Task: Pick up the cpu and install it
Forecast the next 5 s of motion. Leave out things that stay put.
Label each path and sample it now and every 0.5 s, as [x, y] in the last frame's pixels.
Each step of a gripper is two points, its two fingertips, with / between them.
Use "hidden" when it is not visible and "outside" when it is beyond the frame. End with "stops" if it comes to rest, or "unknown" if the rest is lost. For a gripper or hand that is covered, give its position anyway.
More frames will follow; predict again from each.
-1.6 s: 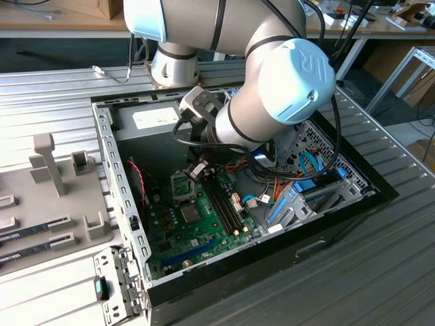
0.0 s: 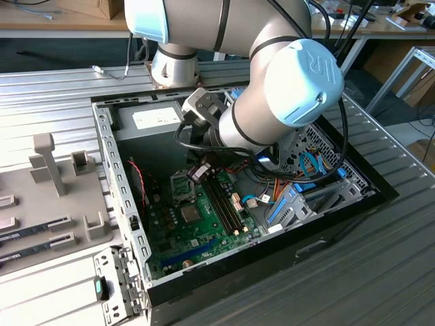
metal CPU socket load plate: [182, 187] [183, 190] [184, 193] [184, 195] [185, 197] [186, 199] [188, 207] [190, 214] stops
gripper: [197, 169]/[197, 169] [198, 171]/[198, 172] [199, 173]/[199, 173] [201, 177]/[201, 177] [203, 180]/[203, 180] [206, 185]/[205, 185] [209, 192]/[209, 192] [213, 192]/[213, 192] [217, 187]/[217, 187] [211, 175]/[210, 176] [204, 171]/[204, 171]

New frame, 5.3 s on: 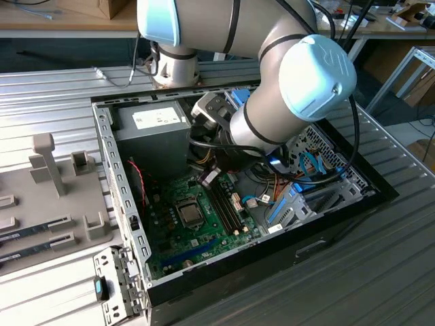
gripper: [205, 176]/[204, 176] [202, 176]/[202, 176] [204, 183]/[204, 183] [205, 182]/[205, 182] [206, 181]/[205, 181] [204, 182]/[204, 182] [204, 182]/[204, 182] [204, 182]/[204, 182] [205, 183]/[205, 183] [207, 189]/[207, 189] [207, 195]/[207, 195]

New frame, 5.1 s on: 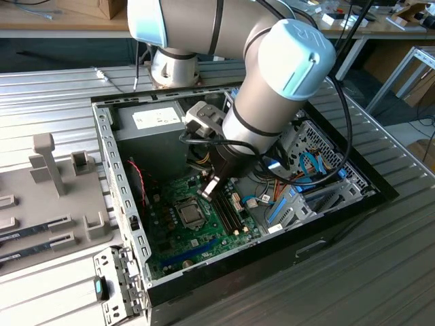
gripper: [207, 196]/[207, 196] [208, 197]/[208, 198] [210, 195]/[206, 200] [212, 198]/[207, 202] [213, 201]/[209, 205] [214, 202]/[209, 206] [214, 204]/[209, 207] [214, 205]/[208, 208] [213, 206]/[207, 209] [211, 208]/[205, 211] [211, 210]/[205, 213]

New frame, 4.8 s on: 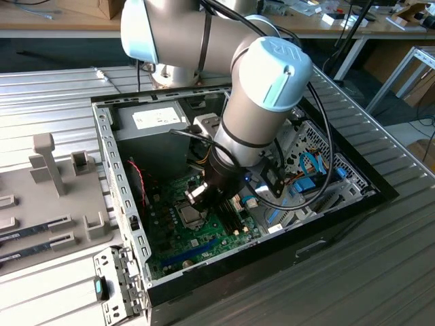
gripper: [211, 210]/[205, 213] [211, 211]/[205, 213] [211, 212]/[205, 214] [212, 213]/[205, 215] [212, 213]/[205, 215] [210, 213]/[207, 215] [210, 213]/[207, 215] [211, 211]/[208, 212] [211, 209]/[208, 210] [210, 206]/[206, 207] [208, 202]/[204, 203]

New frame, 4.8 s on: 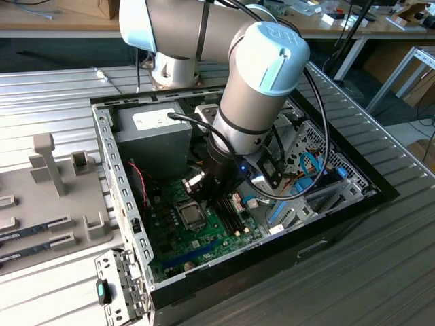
gripper: [209, 203]/[205, 204] [207, 200]/[204, 201] [206, 195]/[203, 196] [205, 189]/[201, 190] [204, 186]/[201, 187] [203, 183]/[199, 184] [201, 180]/[198, 181] [198, 175]/[195, 176] [198, 173]/[195, 174] [197, 171]/[195, 171] [196, 170]/[196, 170]

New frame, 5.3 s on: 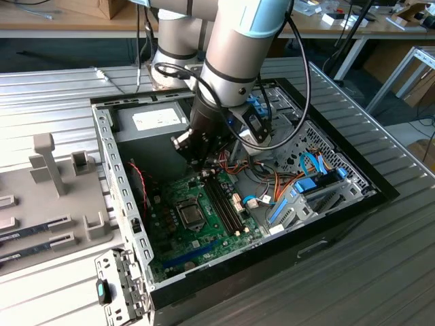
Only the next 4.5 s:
gripper: [197, 167]/[197, 167] [199, 165]/[199, 165] [200, 168]/[200, 168] [200, 168]/[200, 168] [204, 176]/[204, 176] [206, 180]/[206, 180] [209, 188]/[209, 188] [209, 191]/[209, 191] [208, 190]/[208, 190] [206, 187]/[206, 187]

